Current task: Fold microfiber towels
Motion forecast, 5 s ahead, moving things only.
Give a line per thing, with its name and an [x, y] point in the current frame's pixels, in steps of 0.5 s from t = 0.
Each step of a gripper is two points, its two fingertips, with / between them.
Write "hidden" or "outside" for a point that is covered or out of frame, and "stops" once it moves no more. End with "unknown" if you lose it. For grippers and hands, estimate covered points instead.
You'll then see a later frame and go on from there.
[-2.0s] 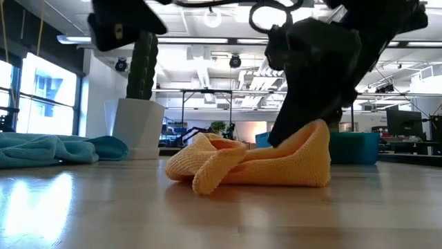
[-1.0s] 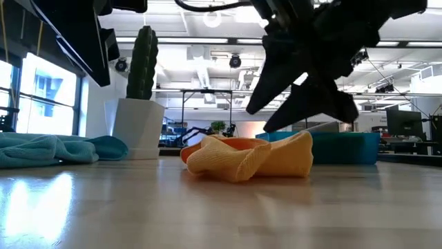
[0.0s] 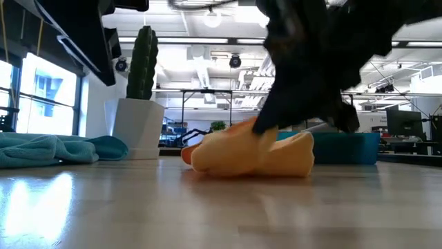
orange microfiber towel: [247, 151] [264, 128] [265, 128] [266, 122] [268, 107] [270, 91] [263, 79] [256, 66] [259, 40] [285, 9] [289, 19]
robot's left gripper: [111, 79]/[106, 67] [196, 45]/[196, 39] [234, 77]/[241, 76] [201, 128]/[207, 132] [198, 136]/[199, 137] [211, 22]/[211, 22] outside outside outside outside outside
robot's right gripper: [254, 134]/[255, 134] [284, 30]/[284, 30] [280, 21]/[280, 21] [280, 19]/[280, 19] [283, 14]/[283, 14] outside outside outside outside outside outside

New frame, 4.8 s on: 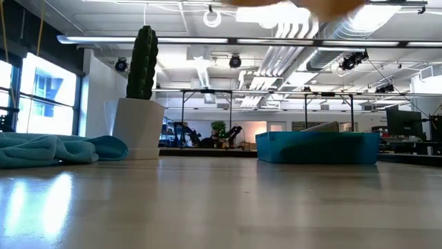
orange microfiber towel: [307, 3] [261, 43] [260, 81] [240, 82] [230, 81] [251, 84] [266, 98] [258, 122] [254, 140] [255, 152] [251, 159]
robot's left gripper: outside outside outside outside outside outside outside outside [163, 82]/[163, 82] [162, 112]/[161, 112] [167, 114]/[167, 114]
robot's right gripper: outside outside outside outside outside outside [399, 25]/[398, 25] [421, 87]/[421, 87] [353, 112]/[353, 112] [323, 120]/[323, 120] [322, 124]/[321, 124]

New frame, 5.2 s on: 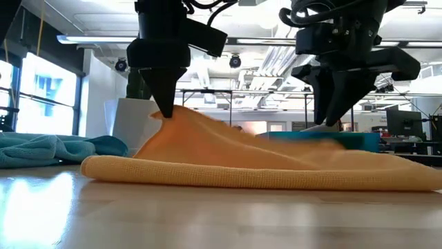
orange microfiber towel: [247, 163] [256, 167] [261, 169] [261, 169] [275, 171] [281, 169] [282, 169] [282, 170] [281, 171] [271, 175] [268, 175]
robot's left gripper: [167, 114]/[167, 114] [171, 114]/[172, 116] [144, 121]/[144, 120] [153, 119]/[152, 117] [154, 119]/[154, 119] [154, 119]/[154, 119] [149, 118]/[149, 118] [82, 101]/[65, 97] [23, 91]/outside [3, 88]/outside outside
robot's right gripper: [327, 126]/[318, 125] [334, 125]/[324, 125] [315, 125]/[316, 127] [320, 155]/[322, 154] [339, 157]/[339, 157] [350, 142]/[350, 142] [365, 141]/[364, 141] [364, 125]/[356, 129] [404, 185]/[383, 184] [349, 153]/[329, 157] [401, 194]/[370, 186]

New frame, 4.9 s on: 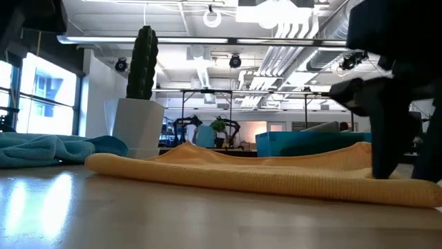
orange microfiber towel: [271, 175] [253, 176] [253, 176] [253, 176] [252, 178] [251, 180] [259, 158] [259, 134] [257, 124] [255, 119] [252, 113]
robot's left gripper: outside outside outside [337, 75]/[364, 59] [325, 187]/[339, 200] [274, 203]/[274, 204] [283, 110]/[283, 110] [288, 55]/[288, 55] [273, 53]/[273, 53] [276, 49]/[276, 49] [269, 22]/[269, 21]
robot's right gripper: [410, 184]/[377, 177] [282, 128]/[267, 134] [399, 116]/[371, 119] outside/[416, 104] outside/[418, 109] [410, 96]/[386, 98] [396, 70]/[364, 77] [378, 90]/[345, 95] [367, 46]/[337, 60] [302, 62]/[293, 72] [330, 137]/[315, 137]

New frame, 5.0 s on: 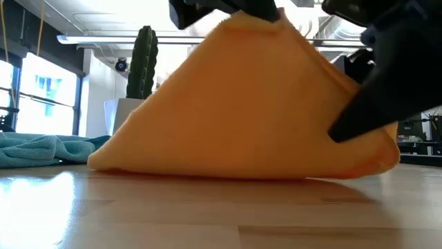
orange microfiber towel: [252, 113] [238, 118] [254, 102] [269, 97] [217, 141] [199, 158] [191, 167] [188, 176] [188, 178] [188, 178] [183, 182]
robot's left gripper: [269, 22]/[269, 21] [240, 27]/[240, 27] outside outside [158, 48]/[158, 48] [149, 97]/[149, 97] [136, 115]/[136, 115] [121, 124]/[130, 131] [103, 100]/[104, 96] outside outside
robot's right gripper: [330, 137]/[315, 137] [338, 153]/[330, 151] [385, 128]/[384, 129] outside [302, 119]/[302, 119] [271, 136]/[271, 136] [266, 152]/[259, 150] [276, 154]/[264, 148] [253, 132]/[248, 137] [224, 146]/[219, 151] [233, 179]/[225, 182]

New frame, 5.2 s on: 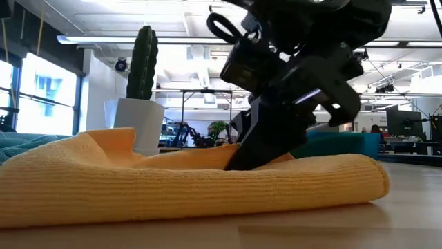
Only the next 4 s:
orange microfiber towel: [181, 184] [262, 175] [328, 148] [319, 128] [310, 115] [313, 122] [311, 132] [309, 136] [309, 136]
robot's left gripper: outside outside outside [103, 79]/[100, 83] [145, 67]/[148, 70] [154, 70]/[159, 73] [149, 72]/[153, 74] [98, 53]/[99, 46] [49, 63]/[52, 64]
robot's right gripper: [239, 193]/[235, 193] [263, 176]/[263, 176] [311, 135]/[311, 135] [315, 106]/[315, 106] [305, 98]/[305, 98] [311, 111]/[311, 111] [312, 111]/[314, 108] [318, 84]/[322, 82] [307, 62]/[313, 67]

